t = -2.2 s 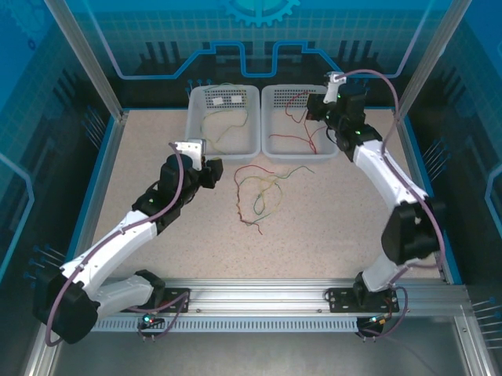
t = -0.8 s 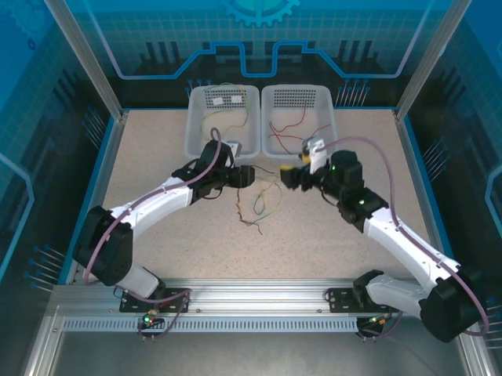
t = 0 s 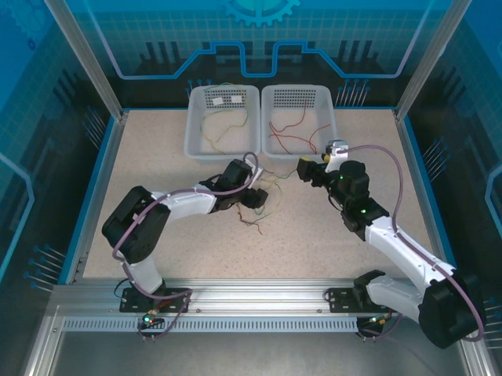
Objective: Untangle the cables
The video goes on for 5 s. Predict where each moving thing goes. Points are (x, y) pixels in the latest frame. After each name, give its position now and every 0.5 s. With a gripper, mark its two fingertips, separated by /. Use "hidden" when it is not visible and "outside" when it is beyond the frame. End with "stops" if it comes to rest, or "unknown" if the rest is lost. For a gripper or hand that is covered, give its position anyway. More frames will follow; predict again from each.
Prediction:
red cable: (247, 196) (247, 196) (247, 196) (247, 196) (248, 195) (249, 201) (256, 207) (267, 211) (267, 203) (254, 200) (251, 196)
twisted yellow and green cable: (266, 193) (266, 193) (266, 193) (266, 193) (266, 193) (267, 199) (269, 198) (272, 191) (266, 176) (250, 171) (246, 167)
robot's left gripper: (246, 186)/(262, 195) (256, 180)/(265, 187) (261, 185)/(262, 185) (258, 172)/(265, 176) (257, 169)/(271, 177) (263, 177)/(273, 183) (268, 191)/(268, 191) (267, 180)/(268, 180) (257, 160)/(257, 161) (235, 161)/(236, 161) (232, 157)/(233, 157)
robot's right gripper: (302, 158)/(322, 155) (314, 156)/(335, 155) (315, 157)/(336, 158) (316, 159)/(337, 160) (315, 161)/(335, 163) (317, 160)/(337, 162) (315, 162)/(336, 164) (310, 163)/(330, 163) (294, 169)/(310, 166) (304, 164)/(318, 169) (287, 178)/(297, 188)

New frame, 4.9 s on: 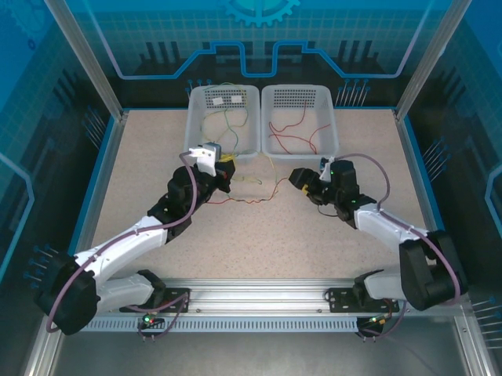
red cable: (251, 196) (250, 195) (248, 195) (269, 204) (296, 215) (307, 217) (294, 204) (290, 205) (286, 205) stops
twisted yellow and green cable: (246, 167) (246, 166) (242, 163) (261, 174) (285, 188) (295, 193) (282, 186) (279, 185) (276, 184) (273, 183) (275, 187)
robot's left gripper: (232, 157)/(233, 157) (233, 157)/(233, 157) (228, 159)/(228, 159) (194, 164)/(194, 164) (166, 170)/(167, 170) (245, 176)/(260, 192) (271, 160)/(284, 188) (279, 172)/(280, 173) (270, 163)/(280, 184) (265, 158)/(277, 186) (280, 160)/(285, 180)
robot's right gripper: (290, 176)/(300, 186) (277, 173)/(282, 180) (282, 173)/(282, 173) (320, 167)/(320, 167) (354, 170)/(354, 170) (340, 168)/(340, 168) (309, 154)/(309, 154) (296, 151)/(296, 151) (297, 151)/(298, 151) (296, 152)/(297, 152) (294, 153)/(294, 153)

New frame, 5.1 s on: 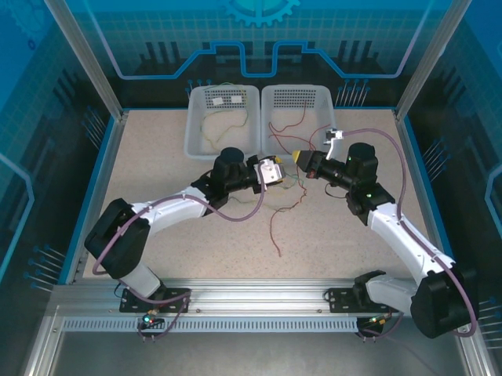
red cable: (287, 205) (296, 208) (306, 193) (324, 188) (342, 184) (357, 185) (367, 195) (366, 200) (345, 189) (328, 160) (322, 122)
twisted yellow and green cable: (275, 188) (275, 199) (274, 197) (274, 181) (267, 173) (252, 166) (227, 158) (219, 153) (235, 158) (250, 171) (260, 183)
robot's left gripper: (282, 164)/(284, 173) (276, 177)/(276, 178) (257, 190)/(257, 191) (231, 177)/(232, 178) (213, 173)/(213, 174) (187, 166)/(188, 166) (177, 164)/(178, 165) (164, 163)/(164, 163) (187, 162)/(187, 162) (205, 171)/(206, 172) (211, 176)/(212, 176)
robot's right gripper: (294, 153)/(295, 153) (309, 152)/(309, 152) (330, 157)/(330, 157) (360, 159)/(360, 159) (375, 163)/(375, 164) (389, 173)/(390, 173) (398, 183)/(398, 183) (408, 191)/(408, 192) (368, 159)/(368, 159) (366, 120)/(367, 120) (366, 81)/(367, 81)

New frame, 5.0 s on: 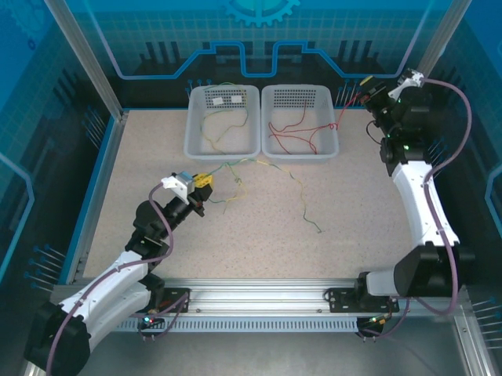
red cable: (322, 122) (308, 127) (295, 131) stops
twisted yellow and green cable: (260, 183) (260, 185) (260, 187) (262, 189) (261, 180) (262, 181) (262, 175) (273, 166) (272, 160) stops
robot's left gripper: (211, 176)/(212, 176) (213, 177)/(213, 178) (214, 178)/(215, 179) (216, 180)/(217, 180) (216, 171)/(216, 171) (219, 168)/(219, 168) (230, 164)/(231, 164) (272, 170)/(272, 170) (273, 171)/(276, 174) (277, 172)/(281, 176) (279, 174)/(280, 174)
robot's right gripper: (366, 80)/(366, 81) (343, 64)/(343, 64) (304, 97)/(313, 100) (299, 94)/(318, 97) (282, 150)/(301, 131) (286, 167)/(286, 166) (283, 146)/(283, 146) (288, 124)/(289, 124) (285, 123)/(286, 123) (282, 124)/(283, 124) (281, 125)/(282, 125)

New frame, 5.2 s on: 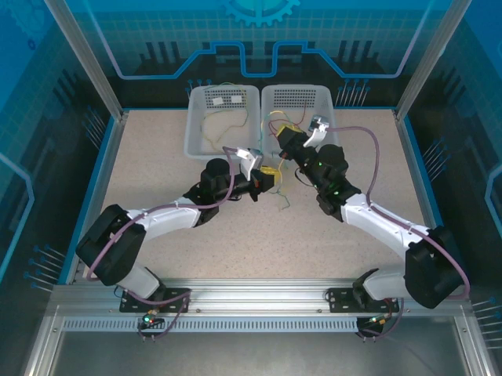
twisted yellow and green cable: (275, 159) (241, 124) (236, 107) (238, 110) (239, 113) stops
robot's left gripper: (278, 174)/(279, 174) (244, 147)/(245, 147) (230, 123)/(231, 123) (226, 112)/(227, 112) (218, 124)/(228, 125) (207, 123)/(222, 124) (195, 158)/(221, 165) (148, 177)/(178, 173) (184, 128)/(212, 132) (243, 117)/(260, 125) (236, 117)/(252, 125)
robot's right gripper: (281, 125)/(283, 126) (297, 118)/(323, 116) (302, 132)/(329, 133) (310, 140)/(336, 142) (314, 144)/(340, 147) (315, 144)/(342, 148) (321, 146)/(352, 148) (333, 168)/(362, 170) (337, 159)/(366, 165) (345, 159)/(375, 166) (352, 167)/(382, 174)

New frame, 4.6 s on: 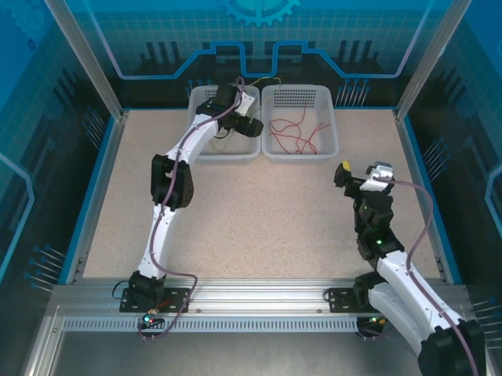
twisted yellow and green cable: (238, 117) (238, 117) (235, 112) (230, 103) (225, 94) (224, 106) (225, 122) (223, 125) (221, 128) stops
robot's left gripper: (242, 122)/(258, 130) (237, 120)/(252, 129) (246, 119)/(246, 119) (236, 106)/(236, 107) (222, 101)/(223, 101) (220, 124)/(221, 124) (225, 134)/(226, 135) (212, 121)/(229, 133) (180, 146)/(210, 151) (155, 181)/(183, 179) (161, 182)/(188, 181)
robot's right gripper: (348, 162)/(378, 169) (353, 167)/(383, 174) (355, 169)/(385, 177) (355, 170)/(384, 179) (356, 169)/(385, 178) (353, 170)/(382, 179) (353, 169)/(381, 178) (353, 167)/(381, 176) (342, 159)/(371, 164) (331, 161)/(360, 160) (328, 161)/(355, 158)

